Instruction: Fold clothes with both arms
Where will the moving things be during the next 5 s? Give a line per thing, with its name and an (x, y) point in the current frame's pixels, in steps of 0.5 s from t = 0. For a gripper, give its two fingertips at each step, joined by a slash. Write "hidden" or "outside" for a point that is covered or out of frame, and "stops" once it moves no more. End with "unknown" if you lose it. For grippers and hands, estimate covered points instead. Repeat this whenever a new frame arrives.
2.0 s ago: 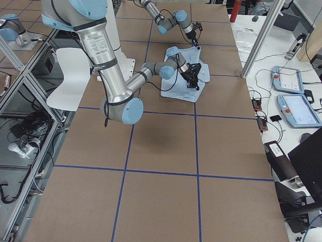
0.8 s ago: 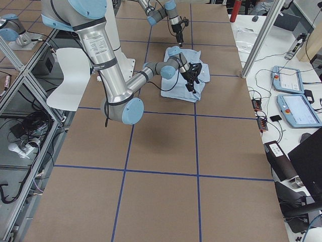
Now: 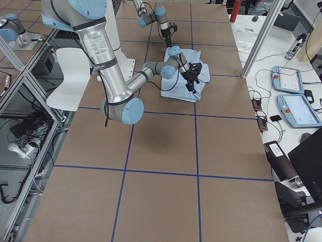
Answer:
light blue shirt: (184, 75) (184, 75) (184, 72) (187, 69) (191, 66) (195, 62) (198, 60) stops
robot's left gripper: (171, 49)/(170, 52) (170, 51)/(170, 53) (171, 50)/(171, 50) (188, 41)/(188, 41) (214, 39)/(214, 39) (224, 39)/(224, 40) (220, 33)/(219, 39) (219, 33)/(218, 39) stops
robot's right gripper: (199, 84)/(195, 93) (199, 84)/(195, 93) (198, 84)/(195, 93) (198, 83)/(195, 92) (198, 79)/(195, 88) (196, 74)/(193, 83) (200, 67)/(197, 76) (201, 67)/(198, 74) (199, 72)/(197, 76) stops

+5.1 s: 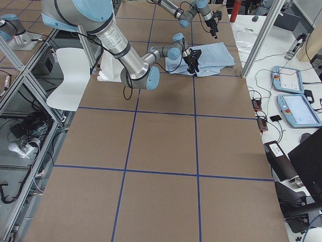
light blue shirt: (198, 60) (198, 60) (198, 60) (198, 60) (197, 62) (194, 66) (193, 68) stops
robot's left gripper: (218, 33)/(217, 39) (217, 33)/(216, 39) (217, 33)/(216, 39) (217, 33)/(216, 39) (217, 33)/(216, 39) (216, 34)/(215, 40) (216, 34)/(215, 40) (216, 34)/(214, 40) (213, 36)/(211, 41) stops
robot's right gripper: (198, 72)/(196, 76) (198, 73)/(196, 76) (198, 73)/(197, 75) (198, 73)/(198, 73) (193, 73)/(193, 73) (184, 80)/(184, 80) (185, 77)/(184, 79) (192, 64)/(189, 72) (193, 66)/(192, 71) (193, 68)/(193, 72) (192, 70)/(192, 74)

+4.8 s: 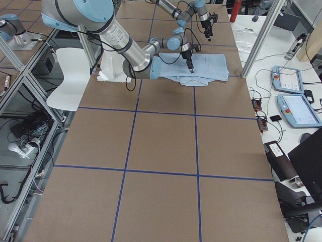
robot's left gripper: (212, 36)/(210, 42) (212, 36)/(210, 42) (212, 36)/(210, 42) (211, 36)/(209, 41) (211, 36)/(209, 41) (203, 36)/(201, 40) (179, 40)/(178, 41) (164, 46)/(164, 48) (163, 52)/(163, 54) (162, 53)/(163, 56) (161, 54)/(162, 57)
robot's right gripper: (192, 69)/(192, 73) (192, 71)/(192, 75) (193, 73)/(194, 76) (192, 82)/(194, 84) (191, 76)/(193, 80) (184, 64)/(182, 73) (176, 62)/(172, 72) (171, 64)/(168, 75) stops

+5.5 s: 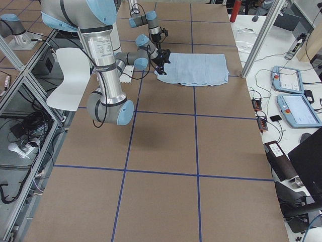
robot's right gripper: (170, 64)/(166, 74) (164, 65)/(159, 75) (162, 64)/(155, 72) (162, 65)/(155, 72) (165, 65)/(158, 72) (165, 67)/(158, 73) (162, 69)/(156, 76) (162, 69)/(156, 76) (163, 67)/(157, 74) (164, 69)/(158, 75) (163, 70)/(157, 76)

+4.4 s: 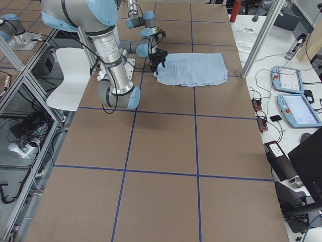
light blue shirt: (192, 70) (192, 70) (192, 70) (192, 70) (192, 70) (192, 70) (189, 69) (182, 68) (174, 68) (176, 69) (180, 69)
robot's left gripper: (158, 59)/(158, 59) (158, 59)/(158, 59) (158, 59)/(158, 59) (158, 59)/(158, 59) (158, 58)/(158, 59) (158, 58)/(158, 59) (158, 58)/(158, 58) (154, 49)/(154, 49) (148, 41)/(148, 41) (159, 43)/(159, 43) (181, 45)/(181, 45)
robot's right gripper: (164, 68)/(158, 74) (164, 70)/(157, 76) (162, 71)/(156, 76) (160, 71)/(154, 77) (159, 72)/(154, 76) (157, 74)/(157, 75) (159, 70)/(159, 70) (156, 66)/(156, 66) (147, 58)/(146, 58) (159, 57)/(159, 57) (181, 61)/(181, 61)

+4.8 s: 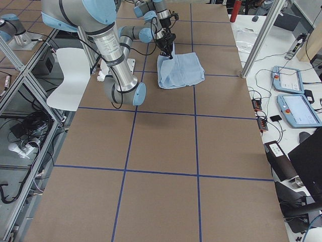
light blue shirt: (179, 70) (182, 69) (185, 69) stops
robot's left gripper: (173, 44)/(173, 44) (188, 45)/(188, 45) (197, 48)/(197, 48) (199, 49)/(199, 51) (198, 44)/(197, 49) (195, 41)/(193, 46) (193, 30)/(190, 34) (194, 6)/(188, 12) outside outside outside
robot's right gripper: (173, 59)/(173, 59) (189, 62)/(189, 62) (198, 64)/(198, 64) (202, 65)/(201, 68) (202, 60)/(199, 68) (193, 69)/(191, 77) (195, 77)/(195, 86) (201, 106)/(206, 117) (184, 138)/(186, 155) (175, 150)/(175, 167) (175, 150)/(176, 167)

